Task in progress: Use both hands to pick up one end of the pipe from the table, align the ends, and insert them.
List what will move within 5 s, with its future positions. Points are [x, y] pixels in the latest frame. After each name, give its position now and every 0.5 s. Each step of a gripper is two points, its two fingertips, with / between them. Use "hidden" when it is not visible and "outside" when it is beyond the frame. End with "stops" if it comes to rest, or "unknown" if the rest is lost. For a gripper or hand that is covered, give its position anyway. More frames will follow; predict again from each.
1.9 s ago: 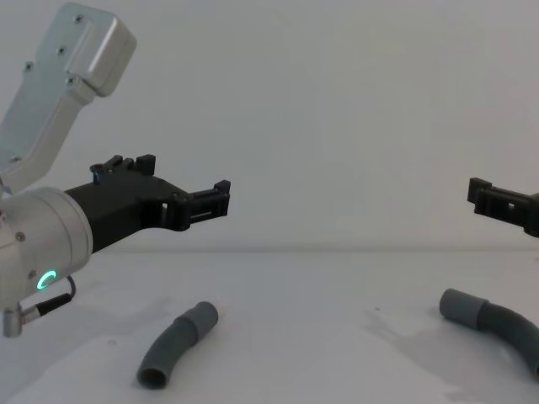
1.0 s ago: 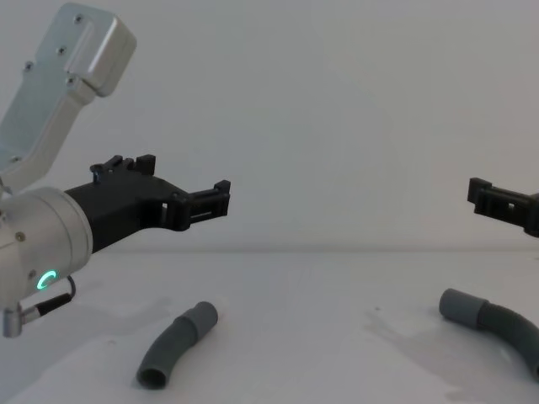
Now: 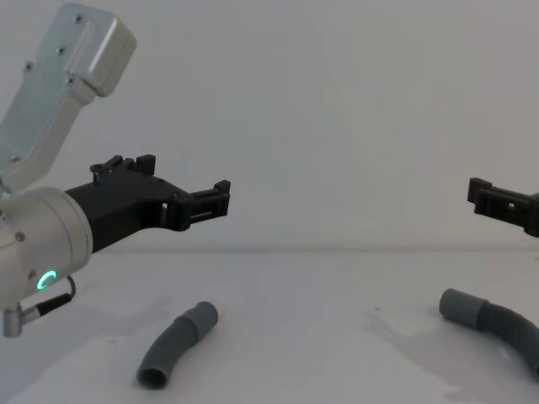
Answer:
left gripper: [224, 199]/[147, 169] [217, 218]/[139, 189] [209, 237]/[130, 210] [200, 258]/[120, 233] [198, 299]/[120, 272] [195, 330]/[120, 302] [214, 328]/[141, 304] [225, 330]/[153, 309] [227, 325]/[158, 307] [231, 323]/[162, 307] [235, 323]/[167, 309]

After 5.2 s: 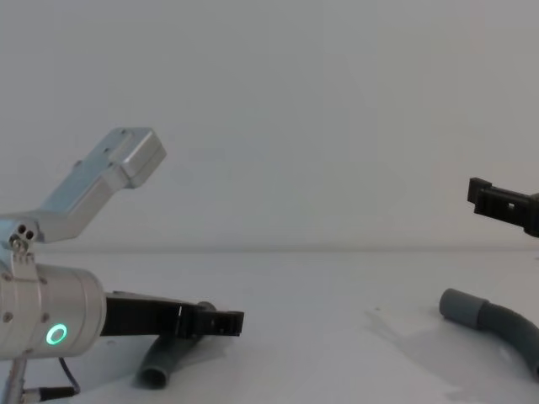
left gripper: [237, 324]/[169, 311] [240, 330]/[175, 316] [235, 331]/[187, 321] [227, 331]/[201, 325] stops
right gripper: [475, 192]/[537, 178] [475, 192]/[537, 178] [475, 192]/[537, 178] [475, 192]/[537, 178] [459, 206]/[536, 191] [465, 242]/[537, 223] [481, 265]/[537, 246] [489, 290]/[537, 271] [492, 316]/[537, 295] [493, 332]/[537, 310] [488, 339]/[537, 317]

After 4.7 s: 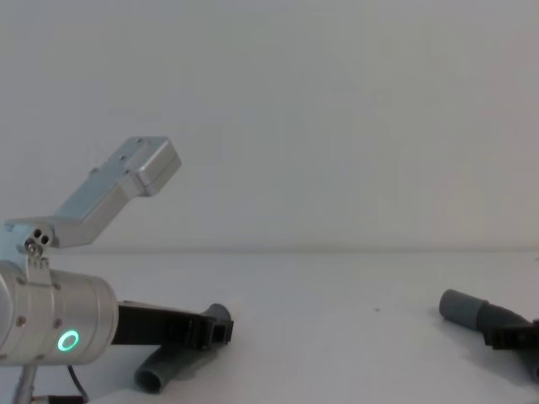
gray hose with white connector: [186, 343] [186, 343] [186, 343] [186, 343] [186, 343] [186, 343] [188, 333] [192, 311] [192, 288] [190, 275] [190, 277]
gray hose with open cuff: [499, 324] [499, 324] [510, 324] [510, 321] [510, 321] [509, 303] [513, 282] [521, 262] [521, 261] [518, 264] [513, 266]
left gripper: [227, 332]/[201, 326] [227, 332]/[201, 326] [227, 332]/[201, 326] [227, 332]/[201, 326] [227, 332]/[201, 326] [227, 332]/[201, 326] [229, 320]/[204, 314] [235, 296]/[209, 290] [239, 275]/[214, 268] [239, 267]/[217, 256] [240, 272]/[221, 259]
right gripper: [489, 337]/[537, 315] [488, 340]/[537, 319] [501, 338]/[537, 324] [509, 335]/[535, 325] [510, 334]/[535, 325] [510, 316]/[535, 307] [516, 296]/[536, 287] [527, 278]/[537, 269] [527, 277]/[537, 267] [525, 281]/[537, 268] [523, 285]/[537, 267]

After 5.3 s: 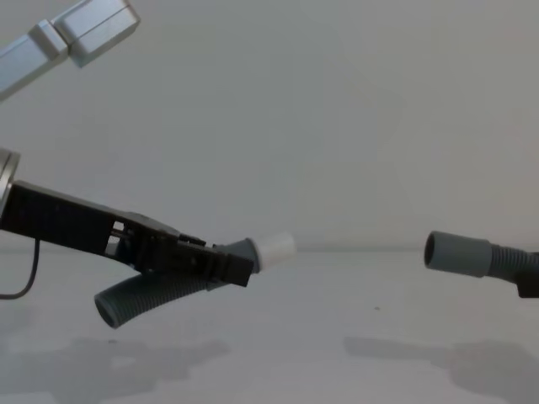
gray hose with white connector: [194, 276] [206, 274] [219, 273] [232, 271] [242, 270] [252, 269] [260, 268] [264, 268] [268, 269] [274, 270] [280, 272]
gray hose with open cuff: [511, 266] [501, 267] [490, 267] [479, 268] [472, 269] [464, 271] [459, 272] stops
left gripper: [244, 272]/[226, 259] [256, 271]/[238, 258] [267, 270]/[250, 258] [279, 269]/[262, 257] [289, 268]/[272, 256] [299, 267]/[281, 255] [306, 267]/[289, 255] [310, 268]/[292, 255] [315, 269]/[297, 256] [320, 270]/[302, 258] [325, 272]/[307, 259]
right gripper: [523, 285]/[536, 265] [513, 286]/[525, 265] [502, 287]/[514, 266] [492, 288]/[504, 266] [482, 289]/[493, 267] [472, 290]/[483, 268] [466, 291]/[476, 268] [465, 290]/[475, 268] stops

